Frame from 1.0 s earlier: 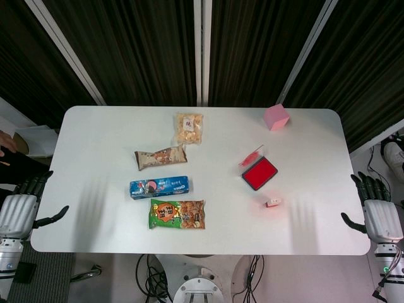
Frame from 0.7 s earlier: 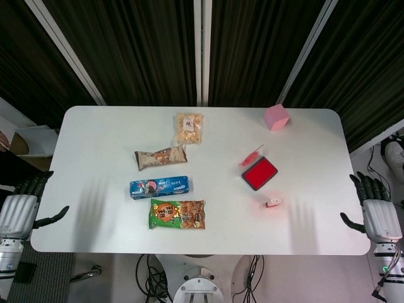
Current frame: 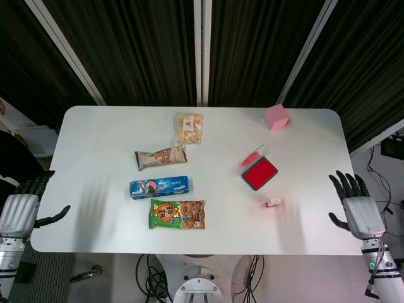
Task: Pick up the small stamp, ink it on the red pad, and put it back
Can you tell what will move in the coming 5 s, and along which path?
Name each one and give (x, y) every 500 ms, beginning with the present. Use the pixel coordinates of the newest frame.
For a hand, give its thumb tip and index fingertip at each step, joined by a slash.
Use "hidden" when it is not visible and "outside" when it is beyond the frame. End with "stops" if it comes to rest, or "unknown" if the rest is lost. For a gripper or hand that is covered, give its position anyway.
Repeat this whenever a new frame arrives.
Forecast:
small white stamp: (273, 203) (273, 203) (273, 203) (273, 203) (273, 202) (273, 201) (274, 197) (275, 179) (268, 172) (264, 172) (264, 170)
right robot hand: (330, 213)/(330, 175) (288, 215)/(276, 183) (278, 213)/(271, 193) (275, 209)/(271, 194) (273, 206)/(270, 194) (273, 204)/(270, 194) (273, 201)/(271, 191) (273, 183)/(272, 172) (266, 177)/(263, 166) (262, 176)/(259, 165) (261, 175)/(259, 164)

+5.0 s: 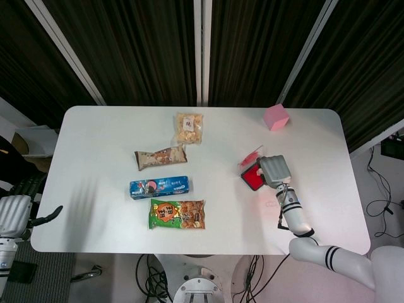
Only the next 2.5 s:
small white stamp: (264, 170) (274, 181) (275, 203) stops
right robot hand: (261, 175)/(259, 164) (273, 186)/(271, 175) (275, 206)/(273, 196) (274, 206)/(272, 196) (274, 207)/(270, 195) (275, 208)/(268, 193)

